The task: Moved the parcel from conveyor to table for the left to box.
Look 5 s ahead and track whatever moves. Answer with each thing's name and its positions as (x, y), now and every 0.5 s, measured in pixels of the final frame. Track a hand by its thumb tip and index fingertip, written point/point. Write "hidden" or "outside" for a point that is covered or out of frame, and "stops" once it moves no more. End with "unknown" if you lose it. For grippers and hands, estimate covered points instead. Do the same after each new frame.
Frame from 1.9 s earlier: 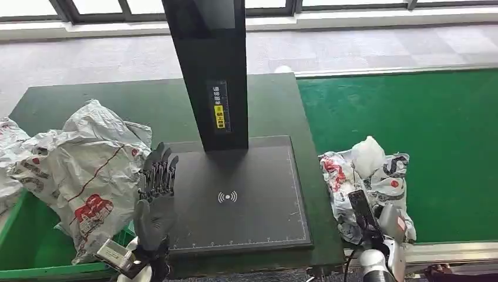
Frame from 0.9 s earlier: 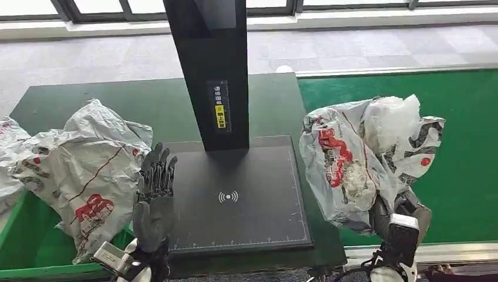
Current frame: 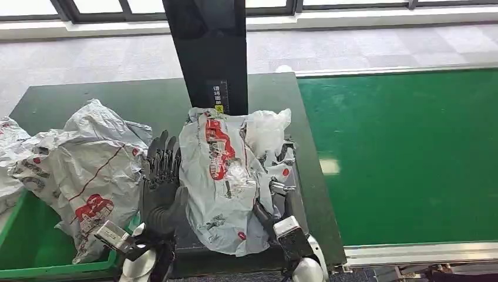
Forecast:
grey plastic parcel with red print and white stuffing: (236, 178) (232, 188) (229, 198) (223, 206) (255, 185) (276, 187) (278, 196) (269, 200) stops
left robot hand: (184, 188)/(155, 139) (175, 185)/(144, 139) (166, 183)/(133, 139) (159, 183)/(125, 139) (152, 184)/(116, 141) (148, 186)/(111, 142) (148, 187)/(110, 142) (149, 188)/(115, 143) (170, 197)/(150, 143) (217, 219)/(202, 157) (249, 246)/(254, 206)
right robot hand: (255, 202)/(271, 185) (253, 207)/(267, 189) (250, 213)/(264, 194) (249, 214)/(264, 193) (280, 196)/(300, 180) (299, 192)/(314, 179) (291, 195)/(304, 173) (279, 196)/(284, 168) (299, 193)/(312, 154) (316, 196)/(349, 141) (320, 196)/(360, 140)

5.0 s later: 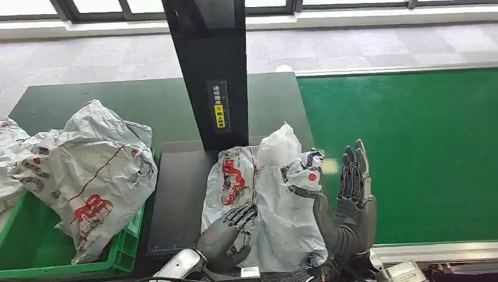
grey plastic parcel with red print and white stuffing: (266, 203) (258, 198) (250, 194) (235, 186) (148, 163) (37, 157) (34, 166) (98, 155) (101, 157) (85, 165) (82, 168)
left robot hand: (249, 246)/(254, 206) (230, 237)/(235, 208) (210, 228)/(215, 210) (187, 219)/(189, 210) (103, 223)/(96, 211) (12, 238)/(4, 222) outside (92, 189)/(80, 180) (88, 193)/(70, 181) (51, 208)/(31, 195) (45, 210)/(22, 192)
right robot hand: (320, 196)/(360, 140) (321, 197)/(361, 142) (322, 199)/(362, 144) (323, 201)/(363, 145) (322, 200)/(363, 144) (317, 200)/(358, 143) (312, 200)/(352, 144) (314, 202)/(353, 148) (308, 202)/(345, 149) (306, 200)/(341, 149) (304, 198)/(339, 149)

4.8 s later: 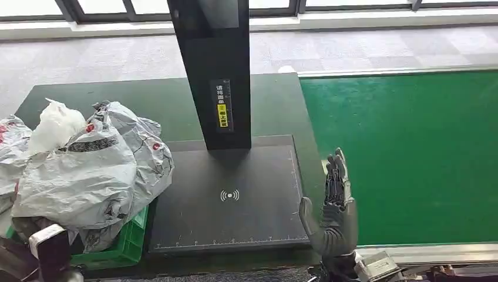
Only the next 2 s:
grey plastic parcel with red print and white stuffing: (75, 171) (92, 164) (99, 167) (98, 171) (98, 172)
left robot hand: (33, 217)/(16, 204) (64, 201)/(31, 174) (67, 198)/(23, 170) (40, 205)/(7, 205) (73, 210)/(66, 179)

